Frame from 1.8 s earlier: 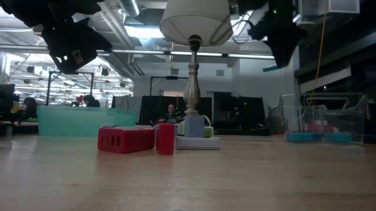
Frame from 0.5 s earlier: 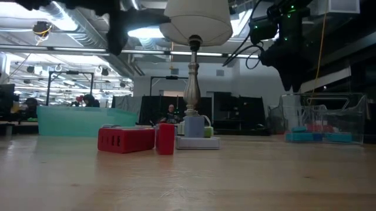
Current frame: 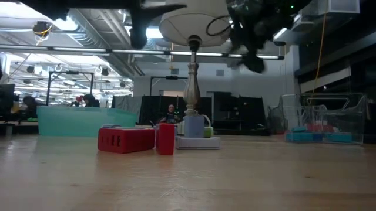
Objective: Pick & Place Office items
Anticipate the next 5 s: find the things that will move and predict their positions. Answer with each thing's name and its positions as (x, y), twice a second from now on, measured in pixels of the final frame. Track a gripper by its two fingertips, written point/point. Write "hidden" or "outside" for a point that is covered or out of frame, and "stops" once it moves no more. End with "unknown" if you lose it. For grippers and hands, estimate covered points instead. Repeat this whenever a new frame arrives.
flat white box: (198, 143) (198, 143) (198, 143) (198, 143) (198, 143) (198, 143) (198, 143) (199, 143) (199, 143) (200, 143) (213, 143)
table lamp with white shade: (194, 62) (186, 66) (203, 61) (196, 62) (196, 62) hidden hidden hidden hidden (195, 62) (195, 62)
robot's left gripper: (187, 5)/outside (164, 67)/(170, 44) (176, 81)/(184, 58) (181, 79)/(191, 55) (180, 90)/(191, 69) (202, 128)/(218, 114) (209, 124)/(224, 109) (198, 128)/(212, 116) (187, 132)/(198, 125) (183, 138)/(190, 133) (193, 154)/(201, 154)
robot's right gripper: (225, 55)/(230, 67) outside outside outside outside outside outside (286, 11)/(279, 29) outside outside outside

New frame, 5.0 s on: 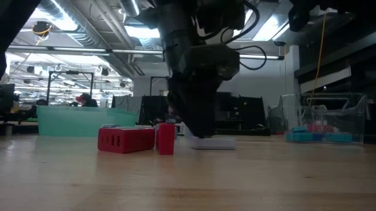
flat white box: (213, 143) (211, 142) (212, 137) (226, 120) (248, 95) (269, 70) (283, 51) (299, 46) (306, 46) (307, 62) (308, 78)
robot's left gripper: (193, 154)/(201, 154) (206, 125)/(217, 123) (205, 127)/(213, 127) (200, 161)/(207, 164) (223, 139)/(225, 138) (281, 76)/(283, 74) (291, 53)/(292, 50) (318, 42)/(320, 39) (324, 34)/(327, 31) (336, 64)/(339, 61) (314, 75)/(316, 72)

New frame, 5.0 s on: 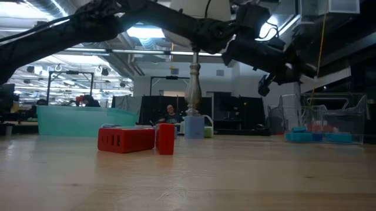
flat white box: (308, 78) (324, 119) (330, 135) stops
robot's left gripper: (314, 75)/(316, 72) (318, 72)/(330, 59) outside outside outside outside outside stops
robot's right gripper: outside outside outside outside outside outside (162, 6)/(179, 23) (152, 69)/(179, 81) (148, 96)/(191, 109) (151, 120)/(190, 131) (177, 151)/(205, 156)

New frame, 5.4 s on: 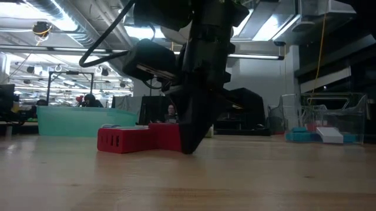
slim red box: (169, 137) (170, 137) (170, 137) (170, 137) (170, 137) (172, 137) (177, 110) (200, 77) (248, 91) (295, 104) (306, 122)
robot's right gripper: (187, 154)/(188, 154) (219, 143)/(225, 144) (192, 125)/(227, 136) (168, 106)/(196, 116) (157, 119)/(183, 129) (163, 143)/(185, 147) (168, 138)/(173, 140) (213, 50)/(216, 51) (280, 34)/(283, 34) (308, 109)/(311, 109) (301, 104)/(314, 104)

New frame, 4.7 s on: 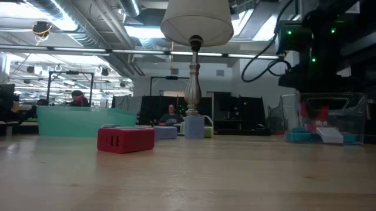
slim red box: (314, 110) (301, 130) stops
robot's left gripper: outside outside outside outside outside outside (109, 65)/(94, 66) (123, 91)/(103, 91) (124, 121)/(104, 123) (119, 136)/(101, 137) (115, 139)/(108, 140)
robot's right gripper: (315, 120)/(318, 120) (296, 100)/(309, 99) (278, 95)/(289, 98) (219, 14)/(222, 32) outside outside outside outside outside outside outside

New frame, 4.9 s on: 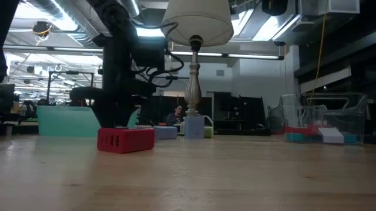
small grey-white item: (115, 131) (110, 112) (106, 92) (102, 72) (94, 90) hidden hidden hidden hidden hidden hidden
robot's left gripper: (117, 139)/(108, 140) (132, 113)/(129, 107) (146, 35)/(147, 26) (111, 74)/(114, 70) (99, 91)/(106, 89) (114, 78)/(118, 60) (104, 56)/(85, 34) (111, 89)/(75, 84) (128, 109)/(92, 105) (139, 113)/(101, 113) (140, 139)/(101, 140)

